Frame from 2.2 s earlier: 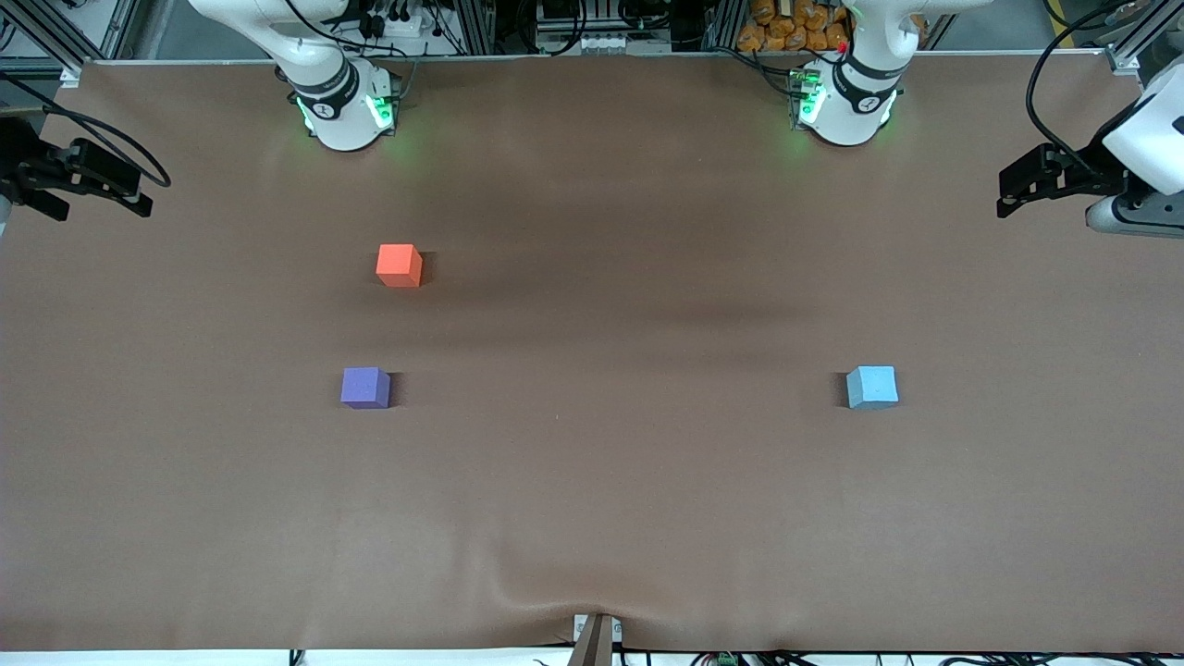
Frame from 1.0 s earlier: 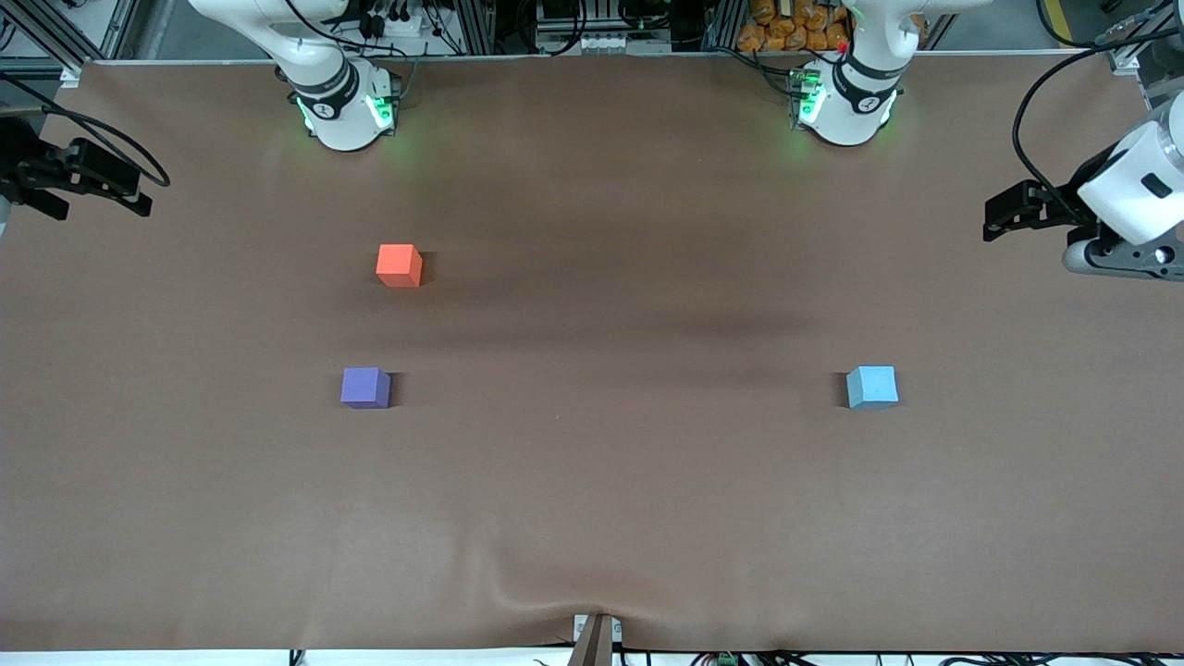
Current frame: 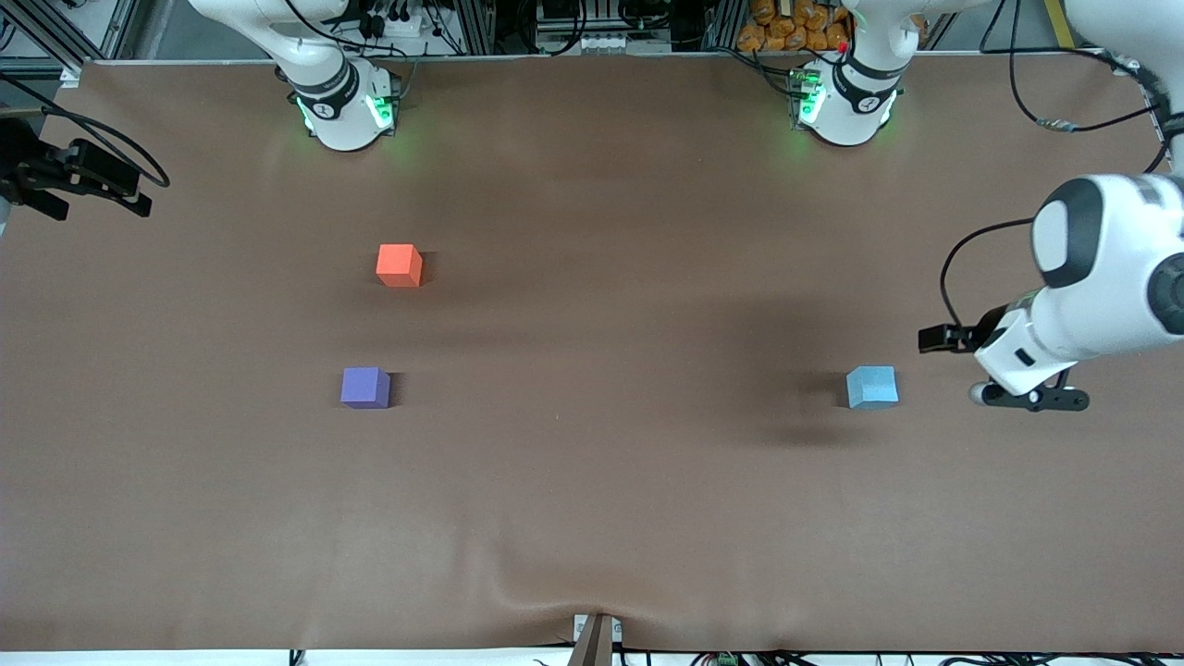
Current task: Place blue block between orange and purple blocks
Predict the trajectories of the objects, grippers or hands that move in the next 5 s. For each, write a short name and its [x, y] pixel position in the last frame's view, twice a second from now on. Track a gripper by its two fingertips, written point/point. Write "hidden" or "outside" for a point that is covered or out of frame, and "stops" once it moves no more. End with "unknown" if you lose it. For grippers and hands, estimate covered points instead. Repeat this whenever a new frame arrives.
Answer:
light blue block: [873, 387] [873, 387] [873, 387] [873, 394] [879, 414] [793, 385] hidden [579, 314] stops
robot's left gripper: [924, 347]/[983, 350] [875, 368]/[927, 370] [858, 378]/[908, 380] [853, 384]/[885, 386] [864, 409]/[894, 409] [789, 378]/[821, 373] [629, 325]/[658, 320] [572, 307]/[599, 305] [546, 307]/[592, 305] [571, 302]/[630, 295] [749, 337]/[814, 318]
robot's right gripper: [69, 213]/[146, 209] [69, 213]/[145, 209] [63, 212]/[139, 210] [63, 212]/[139, 209] [64, 211]/[140, 209] [64, 211]/[139, 209] [63, 211]/[138, 208] [62, 211]/[138, 208] [63, 210]/[138, 208] [75, 224]/[148, 222] [147, 276]/[211, 274]

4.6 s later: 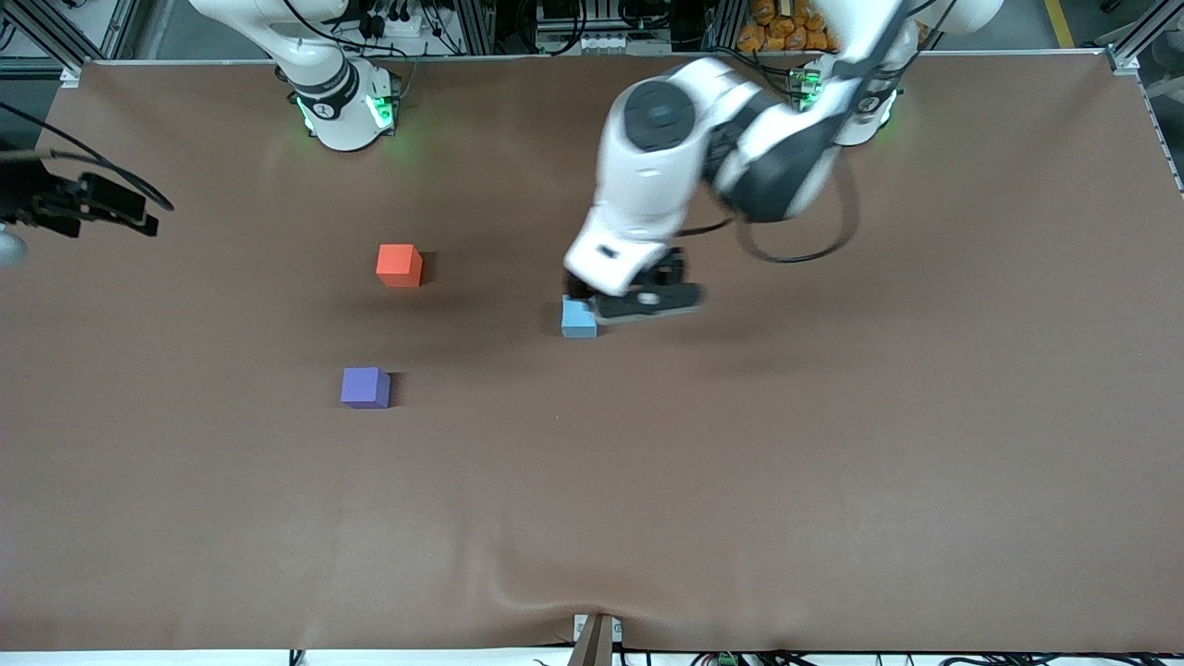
light blue block: [579, 314] [579, 314] [579, 314] [579, 314] [579, 314] [575, 315] [543, 322] [511, 328] [411, 322] [363, 314] [370, 320]
robot's left gripper: [589, 305]/[650, 296] [775, 342]/[840, 322] [926, 317]/[995, 299] [992, 247]/[1069, 249] [1026, 199]/[1107, 214] [1025, 187]/[1102, 203] [996, 215]/[1072, 224] [976, 245]/[1053, 256] [982, 246]/[1062, 256] [978, 268]/[1056, 277] [980, 273]/[1058, 278]
robot's right gripper: [81, 230]/[153, 228] [165, 286]/[229, 282] [322, 321]/[379, 316] [485, 326]/[535, 330] [534, 324]/[583, 328] [553, 316]/[601, 317] [562, 312]/[607, 313] [546, 320]/[575, 323] [393, 313]/[424, 316] [348, 308]/[376, 309] [356, 314]/[382, 314]

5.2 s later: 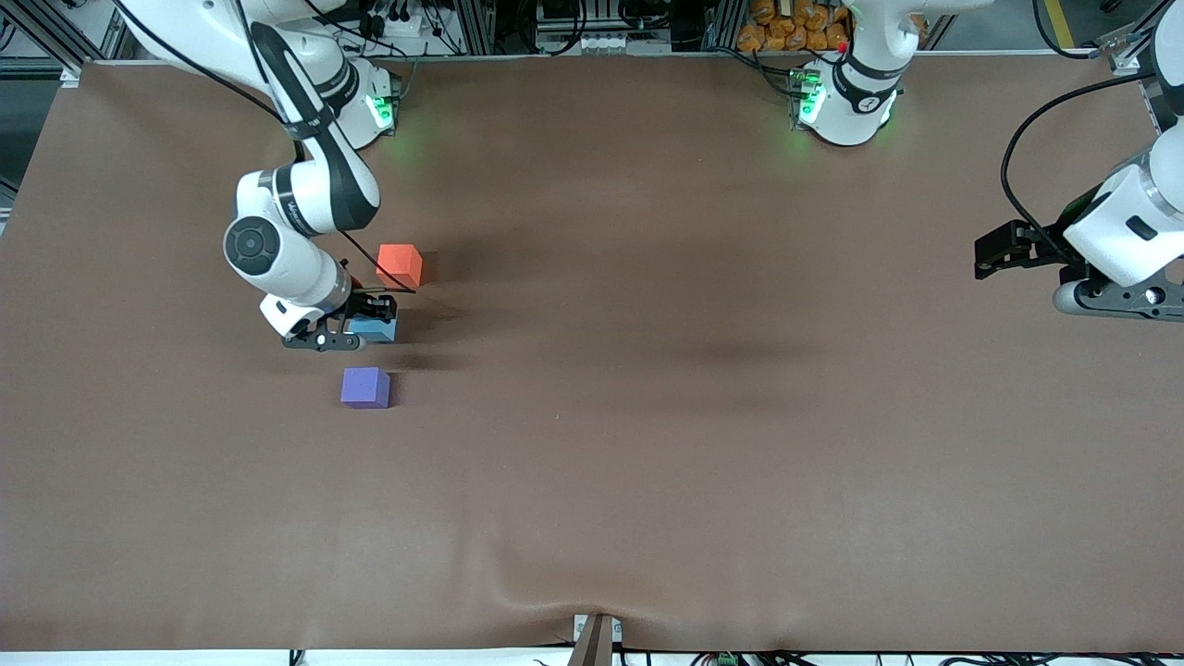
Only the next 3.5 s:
robot's left gripper: [980, 273]/[1058, 278] [980, 274]/[1059, 280] [971, 269]/[1051, 277] [984, 247]/[1064, 252] [1023, 245]/[1100, 246] [1012, 241]/[1091, 243] [993, 231]/[1072, 235] [992, 226]/[1071, 228]
robot's right gripper: [359, 317]/[386, 318] [367, 319]/[393, 320] [370, 321]/[395, 322] [356, 318]/[403, 320] [271, 327]/[331, 327] [158, 291]/[225, 290] [94, 246]/[169, 248] [97, 217]/[174, 219]

